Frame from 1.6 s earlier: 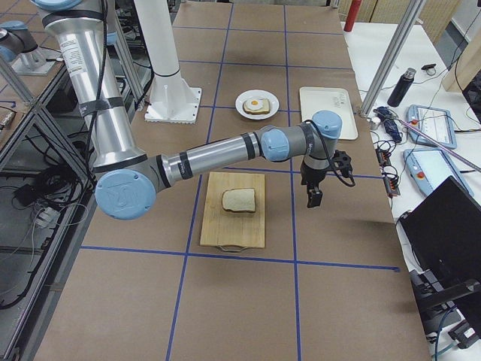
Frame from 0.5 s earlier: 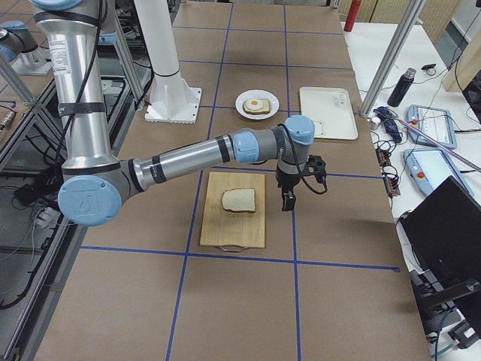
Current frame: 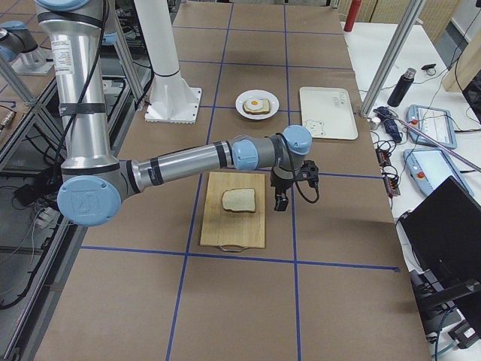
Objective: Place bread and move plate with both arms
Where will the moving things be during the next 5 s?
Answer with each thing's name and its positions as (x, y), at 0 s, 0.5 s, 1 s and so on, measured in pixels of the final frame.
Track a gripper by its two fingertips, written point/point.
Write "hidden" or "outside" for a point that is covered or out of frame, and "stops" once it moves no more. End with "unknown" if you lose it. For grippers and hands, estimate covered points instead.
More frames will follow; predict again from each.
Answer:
plain bread slice: (239, 200) hidden hidden hidden hidden hidden hidden hidden hidden hidden (247, 187)
robot's right gripper: (273, 187)/(277, 209) (265, 196)/(268, 218) (263, 201)/(264, 224) (252, 202)/(253, 224) (248, 202)/(250, 222) (247, 202)/(249, 219) (247, 204)/(248, 216) (247, 205)/(248, 214) (247, 206)/(247, 213) (247, 209)/(247, 210) (251, 189)/(251, 190)

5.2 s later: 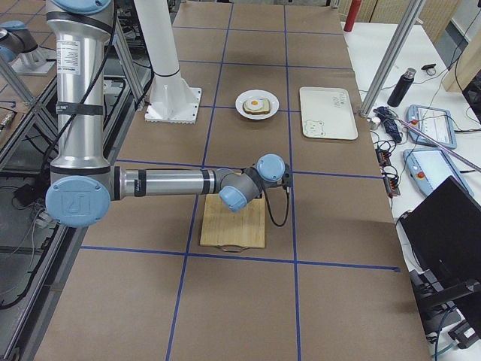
plain bread slice: (247, 187) hidden hidden hidden hidden hidden hidden hidden hidden (257, 101) (257, 101)
robot's left gripper: outside/(288, 3) outside/(291, 3) outside/(291, 3) outside/(291, 3) outside/(291, 3) outside/(291, 3) outside/(291, 3) (289, 6)/(290, 10) (283, 40)/(285, 43) (269, 66)/(272, 67) (262, 82)/(265, 81)
robot's right gripper: (258, 179)/(258, 180) (290, 140)/(290, 140) (285, 109)/(285, 110) (264, 95)/(264, 96) (257, 97)/(257, 97) (259, 98)/(259, 99) (262, 103)/(262, 103) (263, 102)/(264, 107) (275, 109)/(274, 125) (291, 128)/(291, 144) (298, 137)/(300, 154)

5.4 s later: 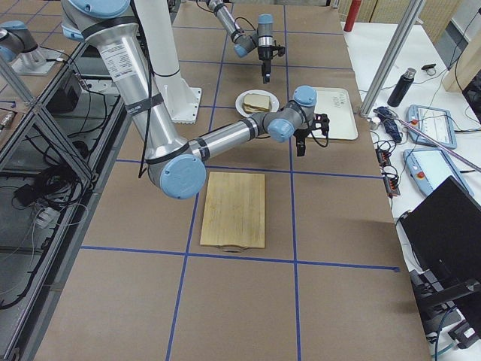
plain bread slice: (257, 101) (257, 101) (257, 101) (257, 101) (257, 101) (257, 101) (256, 101) (262, 98) (276, 98) (295, 99) (314, 101)
round white plate: (257, 105) (257, 105) (257, 105) (257, 105) (257, 105) (257, 105) (257, 105) (263, 101) (276, 101) (295, 102) (313, 104)
toast with fried egg: (256, 106) (256, 106) (256, 106) (256, 106) (256, 106) (256, 106) (256, 106) (262, 103) (276, 102) (295, 103) (314, 104)
robot's left gripper: (264, 84)/(266, 83) (261, 89)/(262, 88) (260, 90)/(260, 89) (256, 92)/(257, 91) (253, 95)/(254, 93) (251, 97)/(252, 96) (251, 96)/(251, 96) (254, 92)/(254, 92) (267, 92)/(267, 91) (287, 98)/(287, 97) (302, 97)/(303, 97)
robot's right gripper: (298, 139)/(300, 156) (297, 139)/(299, 156) (297, 140)/(299, 157) (296, 140)/(298, 157) (296, 141)/(297, 158) (296, 142)/(298, 158) (296, 141)/(298, 158) (297, 140)/(299, 156) (302, 142)/(303, 159) (303, 145)/(304, 163) (303, 146)/(304, 164)

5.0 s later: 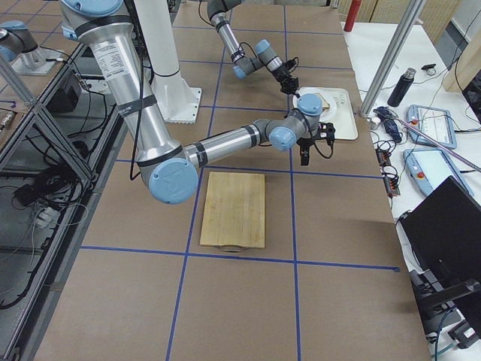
plain bread slice: (315, 101) (319, 103) (323, 105) stops
round white plate: (314, 104) (318, 106) (322, 108) stops
toast with fried egg: (315, 105) (319, 107) (323, 109) (325, 111) (325, 111) (325, 111) hidden hidden hidden hidden hidden
robot's left gripper: (303, 97)/(303, 97) (308, 98)/(310, 97) (295, 85)/(305, 75) (283, 72)/(293, 62) (278, 53)/(286, 46) (288, 17)/(292, 15) outside outside outside stops
robot's right gripper: (303, 147)/(304, 165) (301, 148)/(302, 166) (301, 149)/(302, 167) (302, 149)/(302, 168) (306, 161)/(308, 181) (311, 189)/(317, 210) (316, 192)/(322, 214) (315, 185)/(322, 208) (308, 185)/(315, 208) stops

